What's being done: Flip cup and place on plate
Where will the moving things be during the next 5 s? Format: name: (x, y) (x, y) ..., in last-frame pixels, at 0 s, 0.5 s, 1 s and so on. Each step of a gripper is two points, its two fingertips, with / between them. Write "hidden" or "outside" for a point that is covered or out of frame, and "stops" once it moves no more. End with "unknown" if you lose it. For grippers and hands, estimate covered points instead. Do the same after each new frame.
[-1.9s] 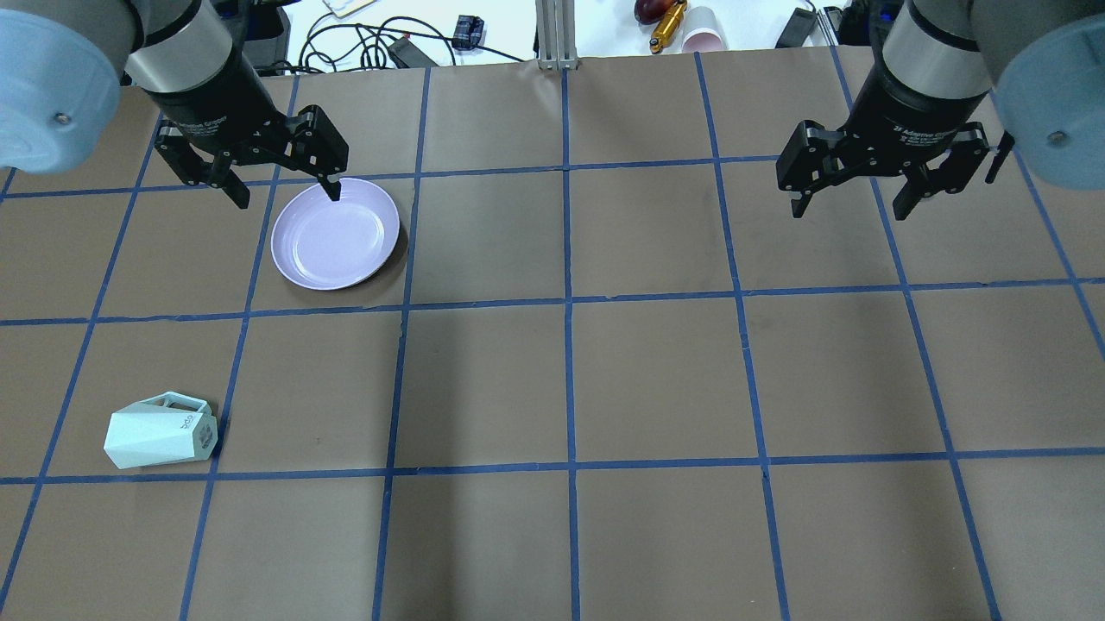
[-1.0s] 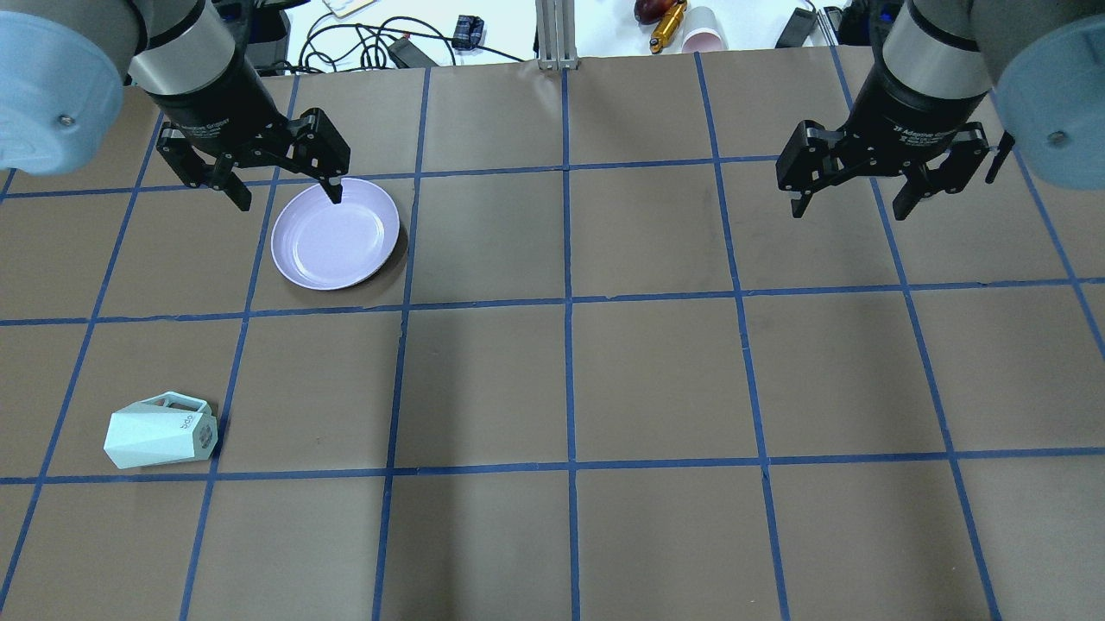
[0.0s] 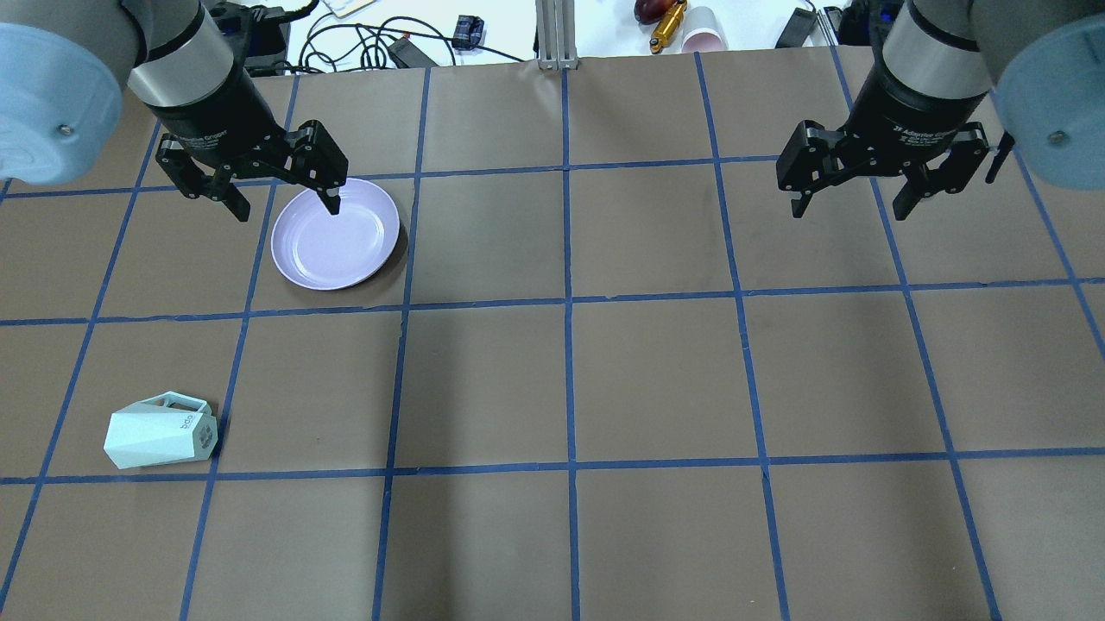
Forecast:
robot's left gripper: (252, 215)/(335, 208) (247, 214)/(330, 207) (211, 220)/(293, 207) (151, 226)/(232, 208) (64, 246)/(142, 228) (6, 307)/(70, 286) (11, 359)/(59, 340) (54, 396)/(87, 380) (95, 422)/(119, 405) (125, 430)/(145, 412) (144, 430)/(160, 410)

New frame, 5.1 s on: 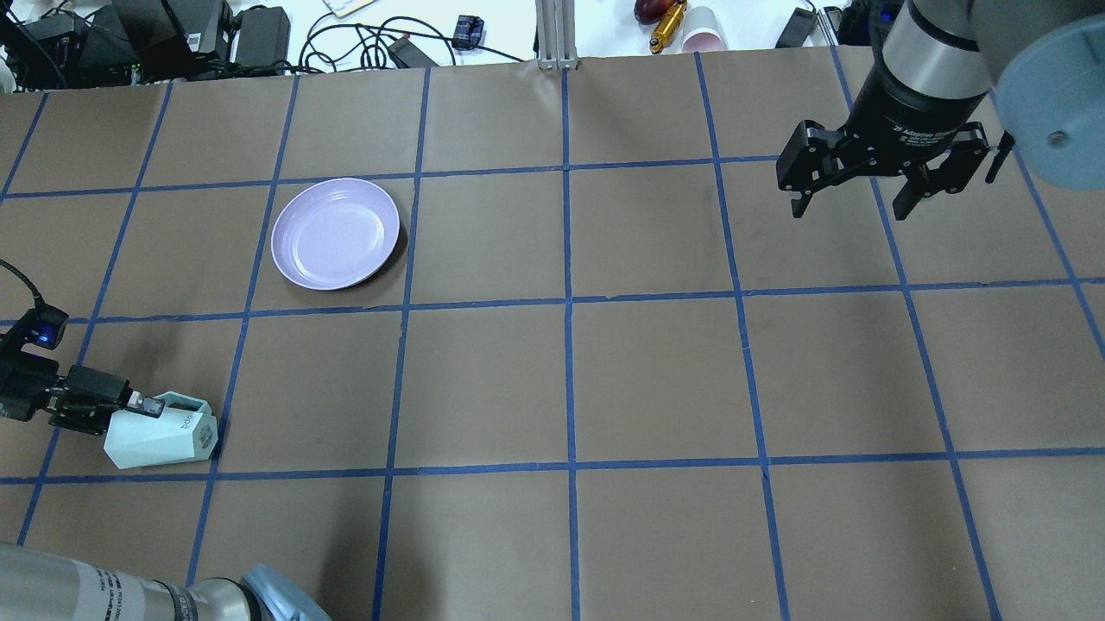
mint faceted cup: (161, 431) (160, 427) (131, 416) (85, 380) (67, 330) (79, 282) (134, 242) (201, 228) (268, 213) (296, 220) (310, 230)
robot's left gripper: (147, 430)/(161, 409) (160, 424)/(165, 418) (135, 405)/(138, 402) (92, 369)/(95, 366) (78, 318)/(83, 315) (99, 268)/(106, 267) (161, 224)/(169, 223) (240, 204)/(248, 205) (296, 207)/(302, 209) (321, 223)/(327, 226) (330, 231)/(335, 233)

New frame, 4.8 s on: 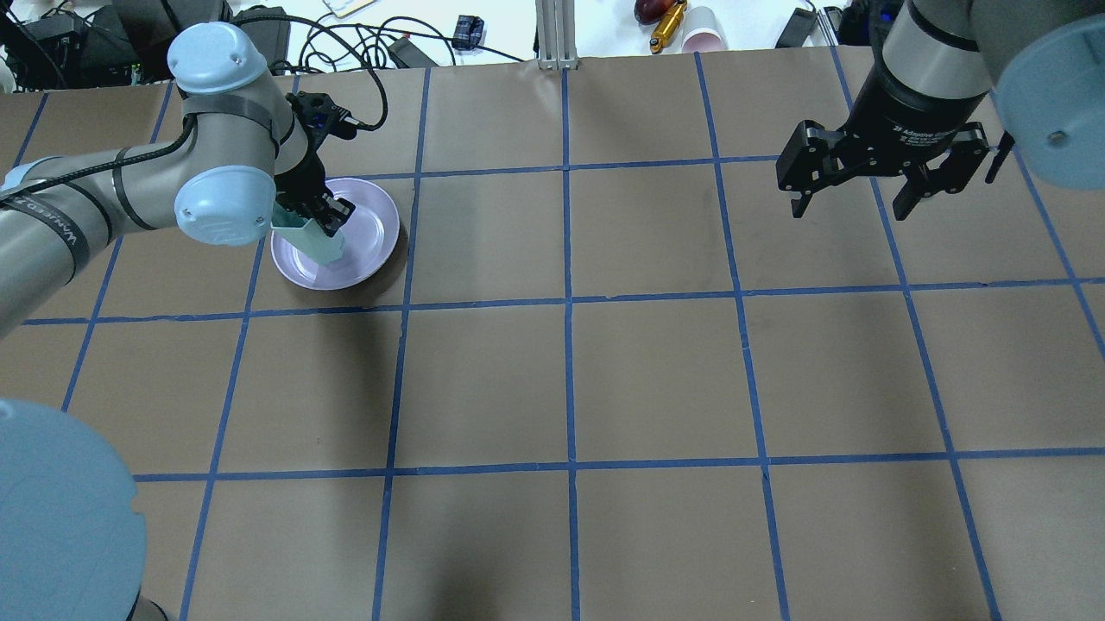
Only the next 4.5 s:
robot's left gripper: (327, 228)/(333, 231) (331, 234)/(338, 237) (323, 230)/(346, 241) (304, 206)/(350, 227) (272, 189)/(336, 203) (248, 174)/(322, 174) (240, 176)/(320, 171) (253, 186)/(335, 182) (251, 193)/(332, 189) (249, 196)/(330, 191)

